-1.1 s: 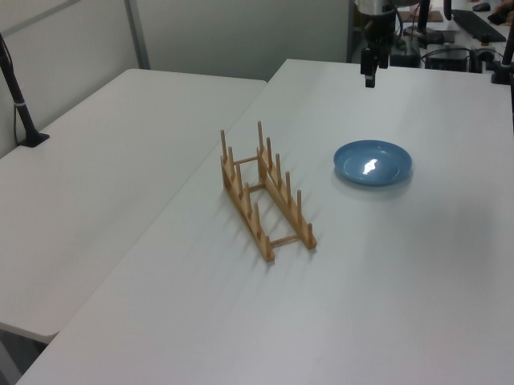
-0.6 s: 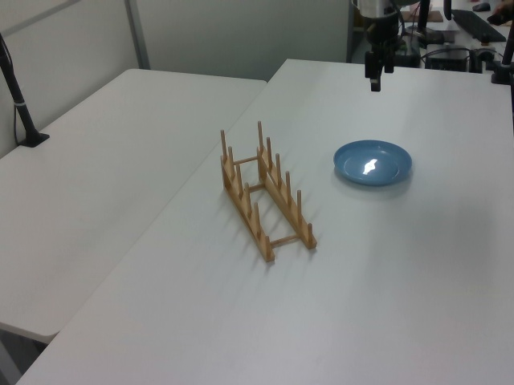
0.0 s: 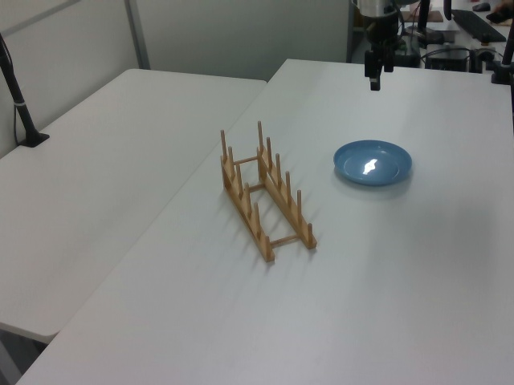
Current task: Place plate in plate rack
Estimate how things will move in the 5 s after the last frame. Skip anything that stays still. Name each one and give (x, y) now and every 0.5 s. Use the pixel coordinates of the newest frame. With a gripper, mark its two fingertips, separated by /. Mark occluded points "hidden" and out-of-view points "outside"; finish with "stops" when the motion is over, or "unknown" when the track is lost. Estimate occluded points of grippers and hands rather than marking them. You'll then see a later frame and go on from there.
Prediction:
blue plate: (373, 163) (373, 163) (373, 163) (373, 163) (373, 163) (376, 163) (367, 149) (338, 91) (297, 78) (271, 88) (259, 112)
gripper: (388, 73)/(376, 90) (359, 50)/(348, 68) (350, 83)/(341, 97) (377, 105)/(376, 118) (380, 141)/(380, 149) (378, 145)/(378, 146) (368, 126)/(368, 126) (344, 62)/(344, 63) (313, 42)/(313, 44) (291, 53)/(291, 55) (280, 74)/(279, 76)

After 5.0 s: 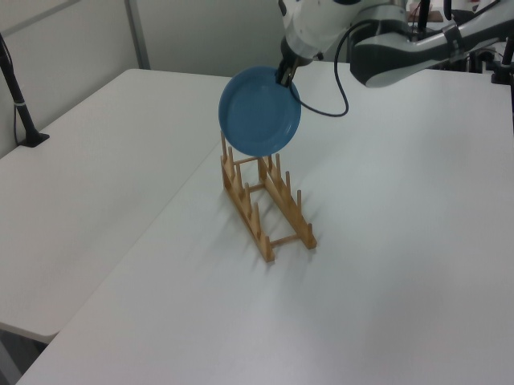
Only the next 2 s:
blue plate: (259, 111) (259, 129) (259, 141) (259, 145) (259, 145)
gripper: (280, 73)/(279, 75) (275, 88)/(274, 91) (278, 87)/(268, 111) (293, 97)/(276, 119) (367, 78)/(350, 95)

